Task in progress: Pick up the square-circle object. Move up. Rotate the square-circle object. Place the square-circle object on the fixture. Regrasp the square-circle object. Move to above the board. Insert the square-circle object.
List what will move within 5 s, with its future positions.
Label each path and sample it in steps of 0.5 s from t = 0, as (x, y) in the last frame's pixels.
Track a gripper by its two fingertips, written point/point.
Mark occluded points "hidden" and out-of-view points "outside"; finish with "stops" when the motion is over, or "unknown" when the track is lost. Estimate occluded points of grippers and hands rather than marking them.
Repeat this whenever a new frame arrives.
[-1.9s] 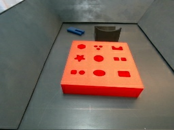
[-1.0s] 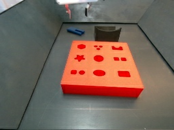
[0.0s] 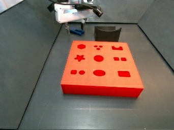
blue two-pronged square-circle peg: (76, 31) (76, 31) (75, 31) (75, 32) (75, 32) (75, 29) (75, 24) (76, 18) (76, 15) (77, 15) (79, 15)
gripper: (82, 30)/(70, 33) (83, 32)/(71, 36) (83, 32)/(71, 36) (80, 33)/(74, 35) (80, 33)/(75, 35) (81, 32)/(76, 34) (80, 25)/(75, 27) (81, 17)/(75, 19) (81, 17)/(75, 18) stops

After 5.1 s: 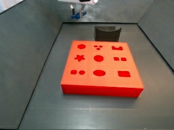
blue two-pronged square-circle peg: (79, 15) (80, 15) (81, 16) (82, 16) (81, 17) (81, 17) (80, 18) (79, 18) (77, 18) (77, 24) (77, 30)
gripper: (81, 18)/(75, 17) (80, 18)/(76, 17) (79, 19)/(77, 17) (78, 19)/(78, 16) (77, 19)/(79, 16) (76, 19)/(80, 17) (75, 18)/(81, 17) (75, 18)/(81, 17) (75, 18)/(82, 17) (74, 23)/(81, 23) (75, 30)/(81, 30)

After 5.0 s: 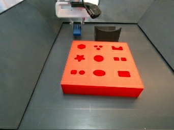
blue two-pronged square-circle peg: (77, 30) (78, 35) stops
gripper: (75, 30)/(81, 30) (71, 33)/(85, 33) (71, 26)/(86, 26) (70, 17)/(86, 17) (70, 19)/(85, 17) (72, 20)/(84, 16) (74, 21)/(81, 16) (77, 21)/(79, 15) (79, 21)/(76, 16) (82, 20)/(74, 16) (84, 20)/(72, 17)

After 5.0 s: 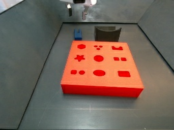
blue two-pronged square-circle peg: (78, 35) (78, 35) (78, 35) (78, 35) (78, 35) (77, 34) (77, 28) (76, 20) (75, 10) (74, 1) (83, 0)
gripper: (84, 20)/(72, 17) (85, 19)/(71, 17) (85, 18)/(70, 18) (85, 26)/(70, 25) (85, 31)/(71, 31) (81, 34)/(75, 34) (81, 27)/(75, 27) (82, 19)/(75, 19) (82, 10)/(74, 10) outside outside

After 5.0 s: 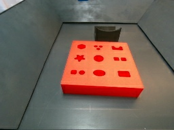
blue two-pronged square-circle peg: (83, 0) hidden hidden (108, 0) (108, 0) (108, 11) (108, 22) (108, 30) (108, 32) stops
gripper: outside outside outside (111, 2)/(102, 2) (113, 2)/(105, 2) (111, 14)/(104, 14) (110, 26)/(103, 26) (110, 33)/(104, 33) (116, 28)/(101, 27) (118, 16)/(102, 16) (122, 6)/(104, 4)

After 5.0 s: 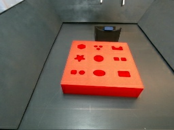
gripper: (122, 6)/(104, 4) (125, 2)/outside (124, 1)/outside outside outside outside (119, 5)/(100, 4) (116, 18)/(99, 19) (114, 28)/(99, 28) (115, 29)/(99, 29) (110, 27)/(103, 27)

